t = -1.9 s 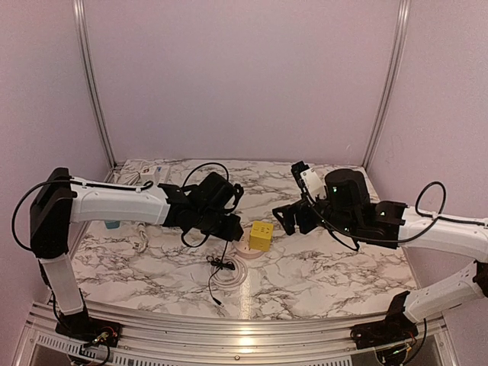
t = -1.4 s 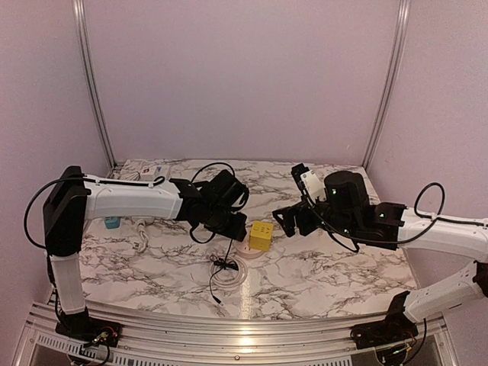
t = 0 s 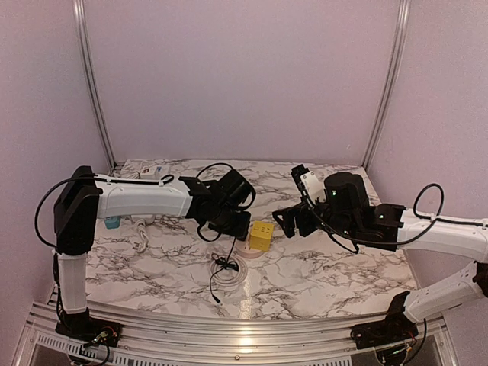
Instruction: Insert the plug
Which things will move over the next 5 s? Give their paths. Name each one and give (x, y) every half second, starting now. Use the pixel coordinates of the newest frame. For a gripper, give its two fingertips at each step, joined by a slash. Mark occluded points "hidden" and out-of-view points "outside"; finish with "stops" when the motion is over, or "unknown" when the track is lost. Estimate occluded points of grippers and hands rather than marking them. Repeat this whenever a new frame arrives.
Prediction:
yellow cube socket: (261, 236) (261, 236) (261, 236) (262, 236) (263, 236) (264, 237) (259, 245) (258, 246) (259, 248) stops
round pink power socket: (249, 244) (250, 244) (250, 244) (250, 244) (251, 244) (252, 245) (247, 252) (246, 253) (247, 254) stops
robot's left gripper: (236, 228)/(243, 230) (236, 229)/(244, 231) (238, 230)/(245, 232) (238, 231)/(245, 233) (241, 231)/(249, 233) (241, 233)/(248, 236) (235, 240)/(241, 244) (237, 242)/(243, 246) (239, 242)/(244, 246) (233, 246)/(242, 252) (229, 247)/(240, 254)
robot's right gripper: (274, 214)/(302, 200) (273, 216)/(300, 202) (273, 216)/(300, 202) (273, 216)/(300, 202) (273, 215)/(301, 201) (278, 214)/(306, 200) (283, 212)/(311, 199) stops

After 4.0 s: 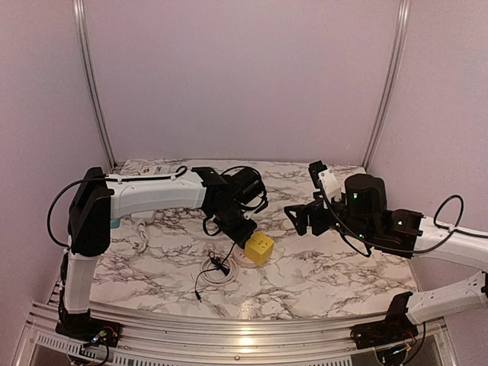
robot's left gripper: (239, 241)/(244, 246) (232, 248)/(241, 255) (230, 246)/(241, 253) (234, 230)/(249, 237) (222, 228)/(234, 230) (224, 224)/(235, 226) (226, 226)/(235, 227) (227, 229)/(236, 230) (223, 241)/(230, 241) (227, 235)/(232, 235) (228, 234)/(232, 234)
robot's right gripper: (286, 209)/(314, 195) (285, 210)/(313, 197) (284, 212)/(311, 198) (280, 216)/(308, 202) (273, 242)/(297, 225) (261, 259)/(280, 236) (255, 254)/(270, 236) (256, 255)/(266, 241) (255, 256)/(264, 240) stops

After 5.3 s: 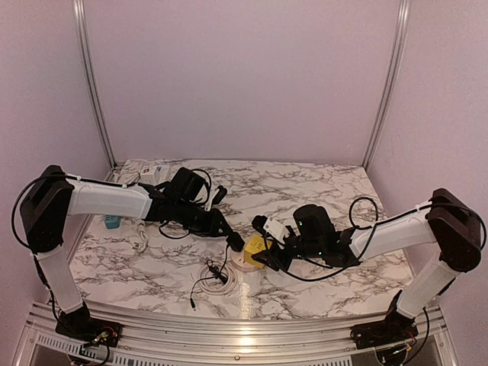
robot's left gripper: (227, 233)/(231, 233) (230, 234)/(231, 234) (234, 235)/(235, 235) (238, 234)/(238, 234) (236, 235)/(236, 235) (238, 238)/(238, 238) (239, 238)/(239, 238) (238, 237)/(238, 237) (232, 238)/(236, 239) stops
robot's right gripper: (253, 257)/(261, 242) (252, 257)/(260, 241) (252, 256)/(259, 241) (252, 256)/(260, 241) (252, 256)/(260, 241) (252, 256)/(260, 241) (249, 261)/(261, 238) (238, 233)/(254, 208) (244, 228)/(255, 213) (244, 231)/(252, 221) (241, 235)/(246, 229)

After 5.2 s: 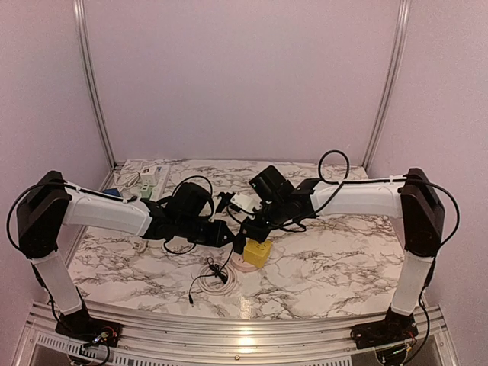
robot's left gripper: (232, 240)/(234, 240) (233, 241)/(233, 241) (234, 240)/(234, 240) (235, 240)/(235, 240) (236, 240)/(236, 240) (238, 242)/(239, 242) (234, 241)/(238, 241) (216, 229)/(222, 229) (203, 235)/(217, 236) (221, 235)/(248, 242) (252, 238)/(278, 251)
robot's right gripper: (241, 235)/(245, 229) (243, 237)/(245, 234) (241, 238)/(244, 235) (241, 236)/(244, 233) (245, 233)/(249, 230) (245, 234)/(249, 232) (247, 230)/(251, 228) (244, 237)/(247, 234) (241, 237)/(251, 229) (267, 191)/(296, 177) (284, 201)/(313, 187)

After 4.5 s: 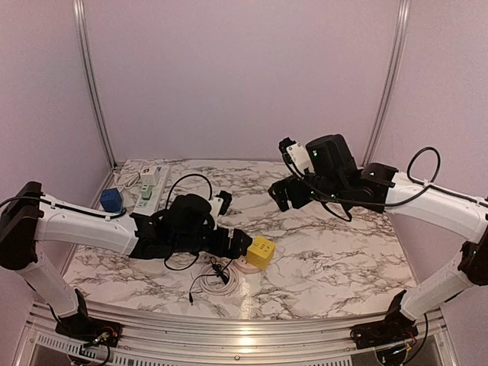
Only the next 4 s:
yellow cube socket: (261, 252) (261, 252) (261, 252) (261, 253) (243, 237) (206, 202) (203, 194) (202, 187) (201, 181)
round pink power socket: (249, 259) (249, 260) (249, 260) (248, 261) (232, 245) (198, 207) (196, 200) (196, 195) (195, 190)
robot's left gripper: (225, 235)/(251, 242) (252, 239)/(278, 252) (247, 241)/(272, 256) (251, 245)/(269, 256) (232, 231)/(250, 239) (197, 199)/(214, 204) (194, 178)/(211, 180) (190, 173)/(216, 175) (161, 184)/(187, 187)
robot's right gripper: (269, 192)/(298, 177) (285, 200)/(315, 186) (290, 200)/(320, 187) (289, 199)/(320, 186) (289, 201)/(319, 188) (289, 203)/(318, 190) (291, 209)/(320, 196) (291, 212)/(320, 199) (297, 219)/(322, 203)

